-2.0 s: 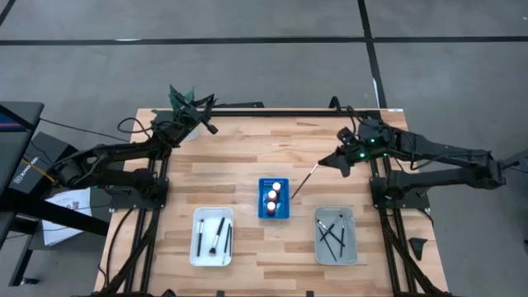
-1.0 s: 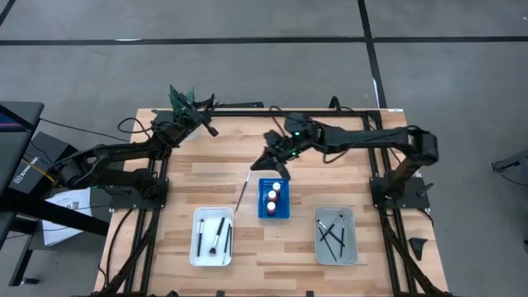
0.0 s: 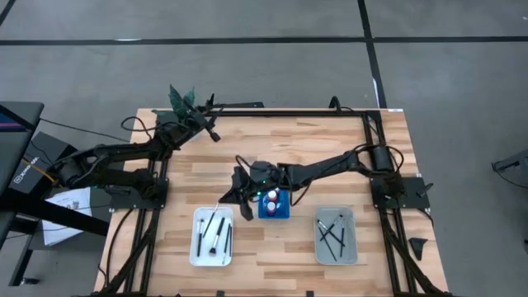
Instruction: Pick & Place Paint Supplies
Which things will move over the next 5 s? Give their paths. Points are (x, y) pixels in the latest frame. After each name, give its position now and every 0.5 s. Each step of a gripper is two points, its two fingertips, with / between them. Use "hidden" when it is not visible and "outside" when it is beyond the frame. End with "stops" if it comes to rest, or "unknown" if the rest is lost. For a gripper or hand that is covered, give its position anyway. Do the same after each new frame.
thin black-handled paintbrush: (211, 219) (213, 229) (214, 233) (215, 233) (212, 224) (206, 236) stops
robot's left gripper: (221, 104)/(223, 107) (224, 109)/(226, 112) (225, 110)/(227, 113) (225, 110)/(227, 113) (225, 110)/(227, 113) (225, 110)/(227, 113) (225, 110)/(227, 113) (226, 111)/(228, 115) stops
robot's right gripper: (220, 203)/(220, 203) (221, 211)/(221, 211) (221, 215)/(221, 215) (222, 215)/(222, 215) (222, 217)/(221, 214) (222, 217)/(221, 213) (225, 218)/(225, 217) (247, 211)/(247, 211) (293, 183)/(293, 183) (308, 170)/(308, 170) (316, 166)/(316, 166)

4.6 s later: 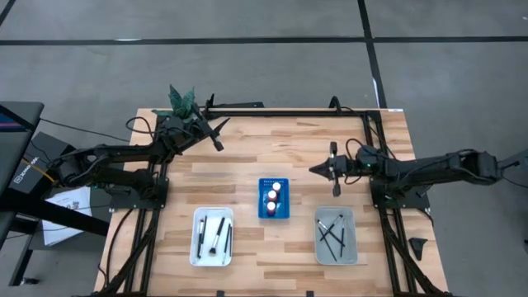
robot's left gripper: (228, 113)/(230, 117) (228, 114)/(230, 117) (228, 114)/(230, 117) (228, 114)/(230, 117) (228, 114)/(230, 117) (228, 114)/(230, 117) (235, 123)/(236, 124) (231, 158)/(231, 158) (216, 171)/(216, 171) (211, 179)/(211, 179) (211, 186)/(211, 186)
robot's right gripper: (309, 170)/(309, 170) (318, 166)/(318, 166) (331, 165)/(331, 165) (331, 169)/(331, 169) (331, 176)/(331, 176) (330, 169)/(330, 169) stops

